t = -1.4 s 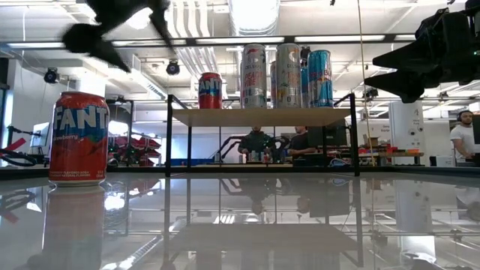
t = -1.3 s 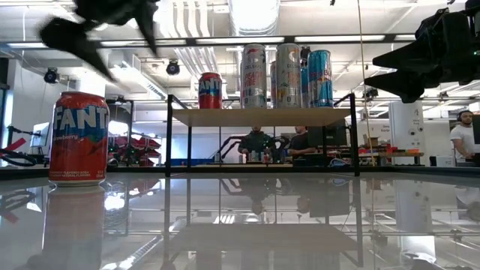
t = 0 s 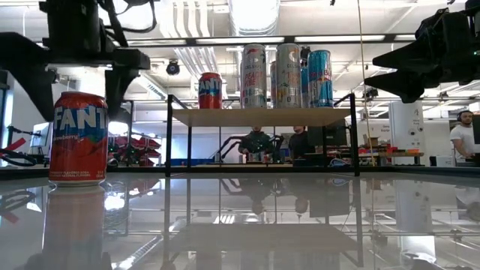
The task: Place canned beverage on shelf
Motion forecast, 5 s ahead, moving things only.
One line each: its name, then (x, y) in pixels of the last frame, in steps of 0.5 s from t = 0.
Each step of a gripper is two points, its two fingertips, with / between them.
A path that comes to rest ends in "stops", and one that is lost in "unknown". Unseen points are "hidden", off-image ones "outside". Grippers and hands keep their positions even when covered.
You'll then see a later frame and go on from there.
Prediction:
red Fanta can: (79, 140) (110, 97) (141, 54) (169, 43) (195, 53) (210, 67) (208, 80) stops
robot's left gripper: (57, 121)/(115, 121) (66, 137)/(110, 136) (111, 75)/(144, 67) (176, 39)/(200, 32) (196, 55)/(219, 51) (200, 68)/(222, 65) (197, 82)/(219, 81) (193, 85)/(215, 84) (197, 85)/(219, 83) (193, 86)/(223, 83) (191, 64)/(224, 57)

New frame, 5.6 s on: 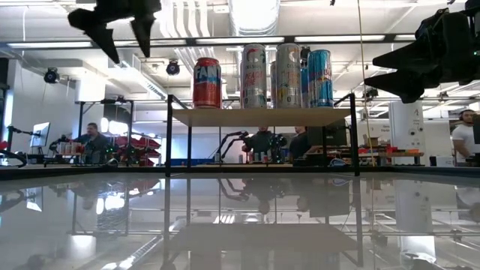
robot's left gripper: (121, 63)/(149, 58) (129, 89)/(146, 76) (134, 72)/(138, 49) (123, 86)/(127, 70) (121, 99)/(127, 81) stops

